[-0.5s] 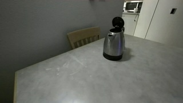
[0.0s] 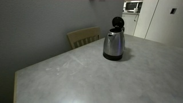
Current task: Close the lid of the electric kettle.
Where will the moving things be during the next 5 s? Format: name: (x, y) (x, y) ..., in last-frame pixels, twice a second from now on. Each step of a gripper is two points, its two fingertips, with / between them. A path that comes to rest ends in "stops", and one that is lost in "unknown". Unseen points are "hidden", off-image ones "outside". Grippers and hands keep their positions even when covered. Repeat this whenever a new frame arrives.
gripper: outside outside outside outside outside outside (140, 5)/(139, 8) (128, 5)/(125, 10) (123, 7)/(120, 11) stops

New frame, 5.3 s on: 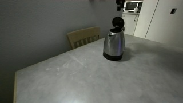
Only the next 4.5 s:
black kettle lid: (118, 23) (118, 23) (118, 23) (118, 23) (116, 26) (116, 27) (116, 29) stops
gripper: (122, 8)/(119, 11) (122, 13)/(119, 16) (122, 19)/(121, 20) (120, 22)/(120, 22) (120, 25)/(120, 25) (117, 26)/(117, 26) (117, 27)/(117, 27) (120, 30)/(120, 30) (119, 26)/(119, 26) (119, 14)/(120, 14)

